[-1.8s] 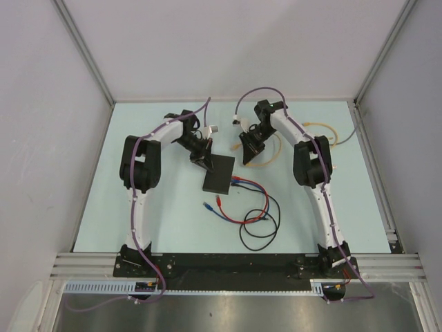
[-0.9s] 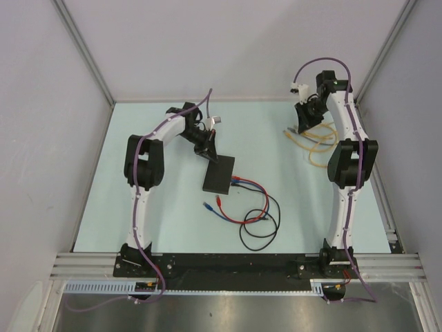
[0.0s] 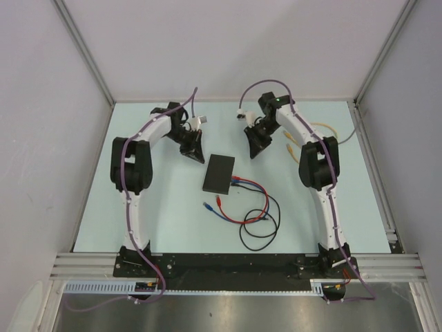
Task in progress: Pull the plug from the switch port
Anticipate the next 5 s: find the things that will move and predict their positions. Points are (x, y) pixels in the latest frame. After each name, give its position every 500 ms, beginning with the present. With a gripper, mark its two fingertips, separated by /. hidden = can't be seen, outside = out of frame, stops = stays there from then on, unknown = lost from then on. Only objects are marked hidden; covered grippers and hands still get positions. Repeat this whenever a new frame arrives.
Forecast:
black network switch: (218, 174) (218, 174) (220, 174) (220, 169) (221, 165) stops
red ethernet cable: (244, 201) (244, 201) (244, 201) (245, 195) (247, 188) (248, 184) stops
blue ethernet cable: (239, 203) (239, 203) (239, 203) (240, 199) (241, 194) stops
black ethernet cable: (259, 220) (259, 220) (259, 220) (261, 214) (263, 207) (264, 203) stops
robot's left gripper: (204, 162)/(204, 162) (199, 180)/(199, 180) (207, 173)/(207, 173) (208, 162)/(208, 162) (203, 153)/(203, 153) (211, 157)/(211, 157) (215, 163)/(215, 163) stops
robot's right gripper: (252, 157)/(252, 157) (242, 169)/(242, 169) (237, 166)/(237, 166) (236, 157)/(237, 156) (246, 151)/(253, 148) (237, 153)/(241, 152) (236, 159)/(239, 159) (233, 162)/(235, 162) stops

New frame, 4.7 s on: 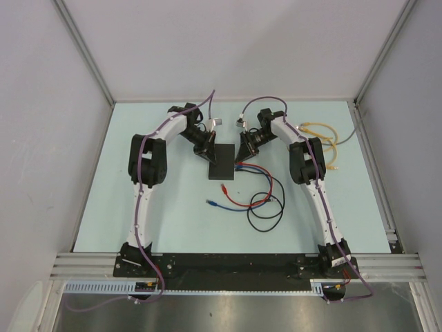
red ethernet cable: (248, 184) (248, 185) (248, 186) (249, 187) (249, 187) (251, 186) (252, 184) (255, 181) (254, 182) (254, 183) (259, 183)
robot's left gripper: (217, 163)/(217, 163) (217, 164)/(217, 164) (217, 164)/(217, 164) (218, 164)/(218, 164) (218, 165)/(218, 165) (218, 165)/(218, 165) (219, 162)/(219, 162) (221, 157)/(221, 157) stops
robot's right gripper: (236, 163)/(236, 163) (236, 164)/(236, 164) (237, 164)/(238, 164) (239, 164)/(239, 165) (241, 165)/(241, 165) (243, 167)/(244, 167) (244, 167)/(245, 167) (254, 146)/(257, 145) (274, 165)/(280, 164) (272, 176)/(275, 175) (273, 176)/(278, 174)

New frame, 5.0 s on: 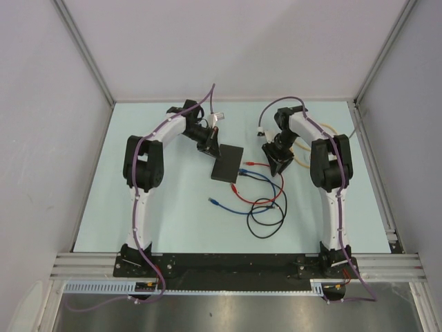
red ethernet cable: (259, 183) (259, 183) (260, 188) (260, 179) (266, 159) (276, 155) (287, 151) stops
robot's left gripper: (222, 159)/(222, 159) (222, 158)/(222, 158) (222, 158)/(222, 158) (222, 158)/(222, 158) (222, 159)/(222, 159) (222, 159)/(222, 159) (217, 162)/(217, 162) (198, 173)/(198, 173) (207, 174)/(207, 174) (209, 175)/(209, 175) (208, 160)/(208, 160)
robot's right gripper: (273, 176)/(278, 174) (279, 176)/(284, 174) (278, 180)/(278, 180) (275, 170)/(275, 170) (291, 136)/(291, 136) (309, 135)/(314, 135) (292, 128)/(302, 126) (250, 163)/(254, 162) (240, 161)/(243, 159) (242, 159)/(247, 156) (247, 158)/(252, 157)

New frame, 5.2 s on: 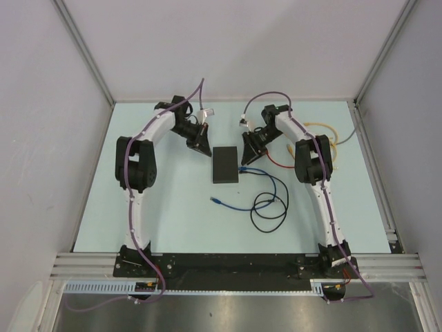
robot's left gripper: (211, 155)/(211, 155) (219, 166)/(219, 166) stops
robot's right gripper: (243, 164)/(247, 163) (241, 166)/(244, 166) (239, 168)/(241, 168) (239, 168)/(241, 169) (239, 169)/(240, 169) (239, 169)/(240, 170) (240, 169)/(241, 169) (241, 169)/(242, 169) (246, 168)/(247, 168) (253, 153)/(254, 153) (275, 154)/(279, 151)

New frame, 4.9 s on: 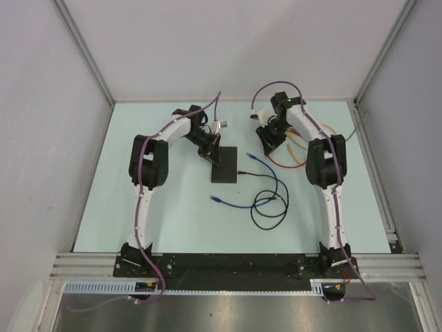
blue ethernet cable: (249, 185) (249, 185) (249, 185) (264, 178) (289, 155) (294, 146) stops
robot's left gripper: (221, 166)/(221, 166) (222, 165)/(222, 165) (222, 165)/(222, 165) (222, 165)/(222, 165) (222, 165)/(222, 165) (222, 165)/(222, 165) (218, 159)/(218, 159) (215, 182)/(215, 182) (213, 178)/(213, 178) (214, 166)/(214, 166) (216, 168)/(216, 168)
robot's right gripper: (267, 155)/(271, 152) (272, 166)/(276, 163) (273, 177)/(276, 175) (282, 163)/(282, 163) (302, 133)/(302, 133) (303, 122)/(309, 110) (265, 140)/(271, 133) (250, 154)/(251, 154) (247, 158)/(247, 158) (241, 158)/(245, 158) (239, 166)/(241, 166)

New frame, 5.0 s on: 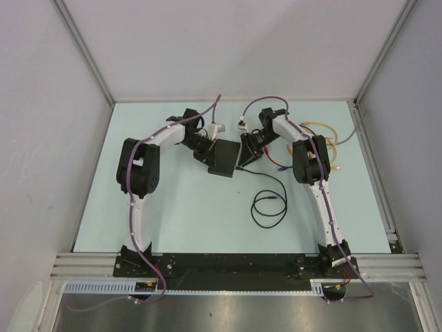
black ethernet cable: (267, 200) (267, 200) (267, 200) (267, 200) (267, 200) (267, 200) (268, 201) (271, 201) (272, 200) (272, 199) (270, 191)
robot's right gripper: (239, 166)/(242, 166) (237, 167)/(239, 167) (236, 168)/(237, 168) (236, 169)/(237, 169) (237, 169)/(237, 169) (238, 170)/(239, 170) (242, 170)/(243, 170) (256, 168)/(259, 167) (270, 195)/(275, 182) (270, 198)/(271, 182) (270, 184)/(270, 184)

